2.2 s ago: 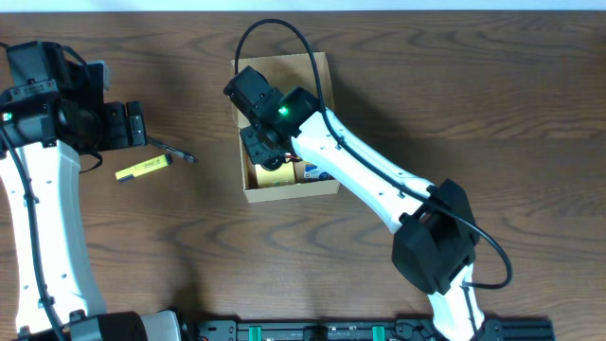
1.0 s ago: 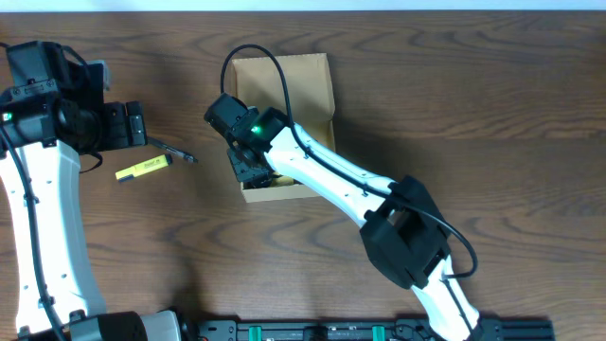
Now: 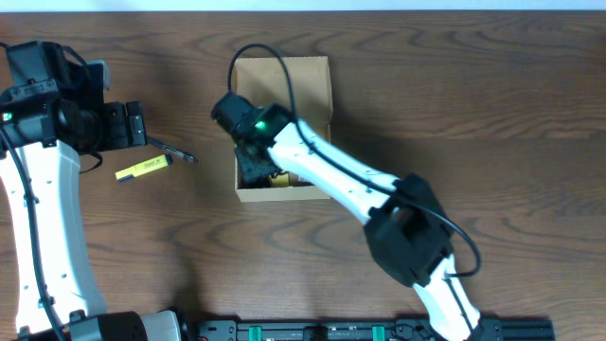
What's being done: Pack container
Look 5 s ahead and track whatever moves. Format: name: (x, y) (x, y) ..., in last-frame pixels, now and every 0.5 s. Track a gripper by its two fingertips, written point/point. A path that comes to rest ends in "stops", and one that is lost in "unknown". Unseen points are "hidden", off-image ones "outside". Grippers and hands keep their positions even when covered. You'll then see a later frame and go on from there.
yellow highlighter: (143, 168) (143, 168) (143, 168) (143, 168) (143, 168) (144, 168) (145, 171) (146, 177) (151, 177) (190, 147) (277, 150)
robot's left gripper: (89, 132)/(142, 127) (97, 144)/(145, 126) (122, 171)/(154, 139) (138, 184)/(159, 148) (146, 185)/(159, 150) (139, 186)/(147, 159) (141, 183)/(146, 165) (142, 179)/(145, 173) (141, 183)/(145, 177) (195, 127)/(202, 125) (284, 149)/(287, 155)
robot's right gripper: (255, 168)/(280, 160) (300, 93)/(343, 90) (355, 86)/(405, 80) (384, 113)/(439, 75) (381, 157)/(424, 108) stops

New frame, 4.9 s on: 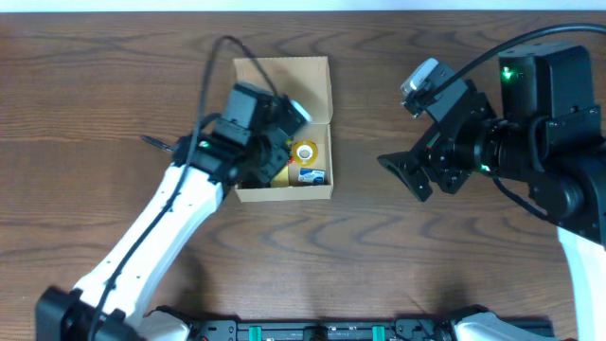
yellow highlighter: (277, 150) hidden hidden hidden (287, 176) stops
robot's left gripper: (278, 144)/(282, 149) (284, 168)/(284, 174) (275, 175)/(274, 181) (274, 169)/(272, 185) (271, 143)/(271, 163) (239, 65)/(261, 78) (130, 116)/(155, 99) (161, 162)/(179, 141) (171, 164)/(185, 144) (171, 157)/(182, 139) (172, 155)/(178, 145)

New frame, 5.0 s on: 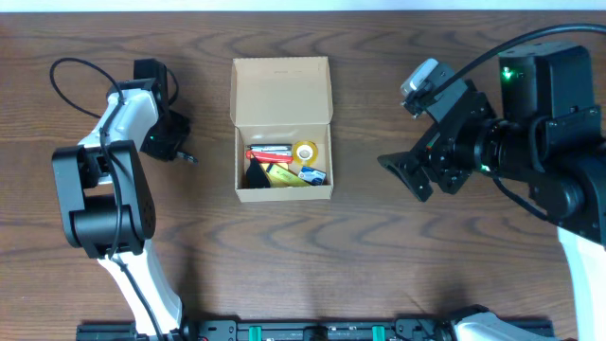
black pen: (169, 148) (171, 119) (181, 101) (230, 126) (278, 152) stops
robot's left gripper: (172, 155)/(178, 145) (174, 150)/(175, 149) (182, 71)/(183, 71) (269, 130)/(269, 131) (273, 157)/(273, 158) (275, 145)/(274, 146) (272, 143)/(271, 146) (282, 119)/(283, 120) (198, 87)/(199, 87) (196, 135)/(197, 135) (219, 160)/(220, 159)
robot's right gripper: (381, 160)/(423, 111) (381, 160)/(423, 111) (381, 160)/(423, 111) (381, 160)/(423, 111) (381, 160)/(423, 111) (381, 160)/(423, 111) (381, 160)/(423, 111) (381, 160)/(423, 111) (381, 160)/(423, 111) (376, 164)/(418, 118) (375, 166)/(418, 123)

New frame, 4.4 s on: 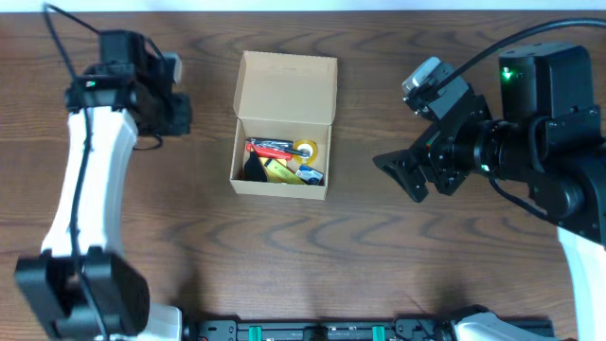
robot's left gripper: (185, 124)/(186, 124) (215, 155)/(216, 155) (234, 167)/(234, 167) (232, 165)/(233, 165) (216, 124)/(216, 123) (204, 82)/(205, 82) (221, 80)/(221, 80) (247, 85)/(247, 84) (250, 76)/(250, 76) (246, 60)/(247, 60) (246, 61)/(246, 61)
robot's right gripper: (376, 161)/(419, 115) (375, 167)/(418, 123) (374, 163)/(417, 119) (389, 130)/(400, 120) (385, 66)/(385, 66) (392, 60)/(392, 60) (364, 77)/(364, 77) (325, 89)/(325, 89) (318, 79)/(318, 79) (327, 59)/(327, 59) (320, 90)/(320, 90)

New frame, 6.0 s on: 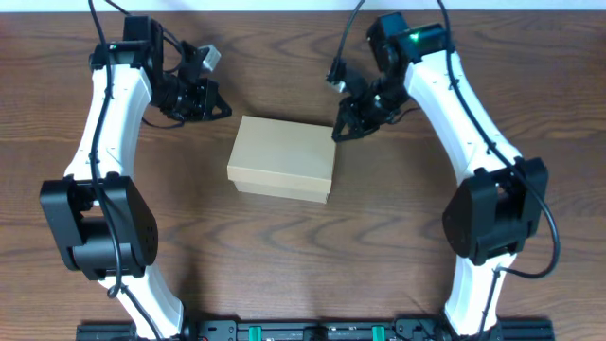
robot's left gripper: (229, 114)/(229, 114) (230, 143)/(230, 143) (226, 153)/(227, 153) (222, 146)/(223, 146) (232, 167)/(233, 167) (239, 176)/(239, 177) (236, 159)/(237, 159) (206, 151)/(207, 151) (225, 169)/(225, 169) (234, 173)/(235, 173) (235, 178)/(236, 177)
robot's right gripper: (335, 140)/(335, 140) (327, 161)/(327, 161) (323, 186)/(323, 186) (324, 186)/(324, 186) (324, 186)/(324, 186) (323, 185)/(323, 185) (324, 168)/(324, 168) (364, 126)/(364, 126) (356, 142)/(356, 142) (342, 136)/(342, 136) (337, 128)/(337, 128)

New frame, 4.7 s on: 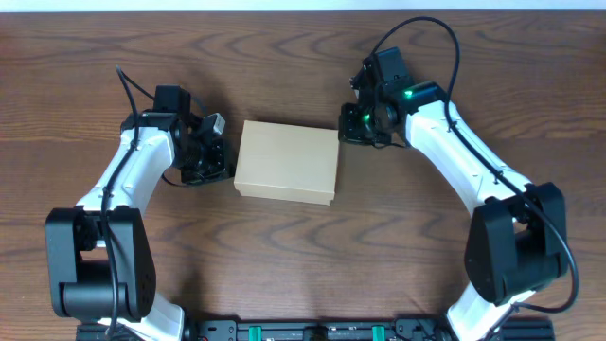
robot's left gripper: (235, 173)/(235, 173) (235, 179)/(236, 178) (231, 178)/(231, 178) (209, 159)/(210, 159) (178, 197)/(224, 195) (178, 209)/(224, 205) (153, 211)/(205, 206) (127, 226)/(181, 220) (145, 229)/(193, 224) (159, 228)/(205, 226) (162, 228)/(208, 227)
robot's right gripper: (341, 134)/(341, 134) (336, 123)/(336, 123) (344, 129)/(344, 129) (370, 110)/(370, 110) (388, 140)/(440, 136) (397, 161)/(451, 155) stops

